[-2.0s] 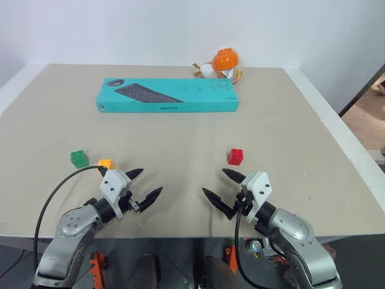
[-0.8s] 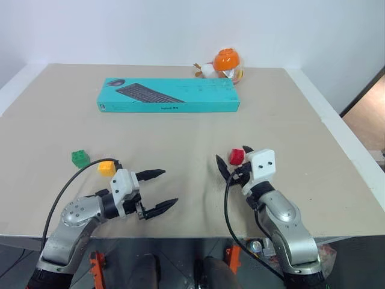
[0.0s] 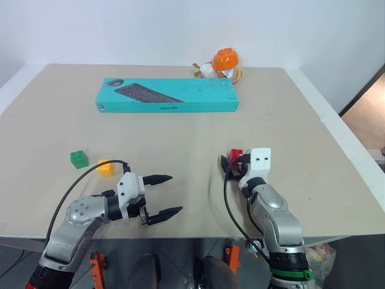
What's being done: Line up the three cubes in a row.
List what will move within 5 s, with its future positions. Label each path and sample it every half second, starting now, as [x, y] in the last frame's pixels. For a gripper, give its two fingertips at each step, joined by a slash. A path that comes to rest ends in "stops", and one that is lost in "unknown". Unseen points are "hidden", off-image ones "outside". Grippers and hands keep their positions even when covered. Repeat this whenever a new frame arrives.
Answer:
red cube: [236, 157] [221, 162] [205, 167] [191, 173] stops
green cube: [79, 159] [79, 159] [79, 159] [79, 159] [79, 159] [79, 159] [79, 159] [79, 159] [79, 159] [79, 159] [72, 159]
left gripper: [173, 178]/[183, 207] [165, 179]/[177, 206] [158, 179]/[171, 206] [149, 178]/[164, 202] [149, 177]/[165, 200] [143, 174]/[161, 195] [97, 160]/[124, 170] [45, 152]/[79, 149] [55, 155]/[85, 151] [63, 158]/[88, 155] [64, 158]/[79, 156]
right gripper: [247, 151]/[221, 155] [228, 156]/[210, 164] [209, 160]/[199, 173] [192, 166]/[188, 182] [188, 167]/[185, 184] [186, 163]/[185, 186] [182, 152]/[181, 179] [179, 141]/[177, 172] [180, 140]/[179, 170] stops

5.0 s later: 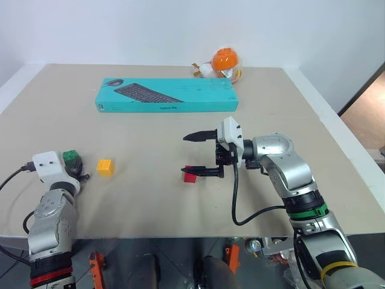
green cube: [72, 159] [52, 130] [134, 156] [158, 169] [160, 173] stops
yellow cube: [106, 167] [106, 167] hidden [106, 167] [106, 167] [106, 167] [106, 167] [106, 167] [106, 167] [107, 168] [115, 168]
left gripper: [64, 158]/[79, 156] [46, 129]/[64, 129] [130, 150]/[140, 160] [157, 161]/[162, 175] [159, 164]/[162, 178] [161, 167]/[161, 184] [162, 164]/[160, 189] [141, 134]/[150, 157] [96, 138]/[122, 146] [86, 158]/[114, 157] [100, 162]/[122, 161]
right gripper: [183, 139]/[180, 170] [184, 139]/[182, 170] [191, 137]/[188, 167] [198, 139]/[193, 169] [199, 140]/[195, 170] [201, 141]/[196, 170] [201, 141]/[197, 171] [200, 146]/[197, 176] [198, 149]/[196, 179] stops

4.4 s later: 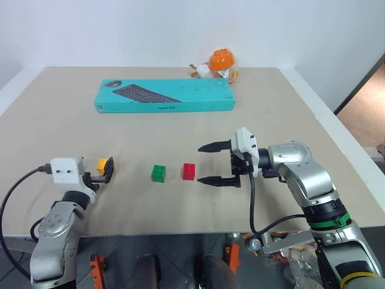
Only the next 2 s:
yellow cube: [106, 167] [114, 168] [122, 169] [125, 169] [125, 169]
left gripper: [83, 158]/[112, 157] [97, 161]/[121, 160] [112, 165]/[129, 164] [116, 166]/[135, 165] [114, 165]/[138, 167]

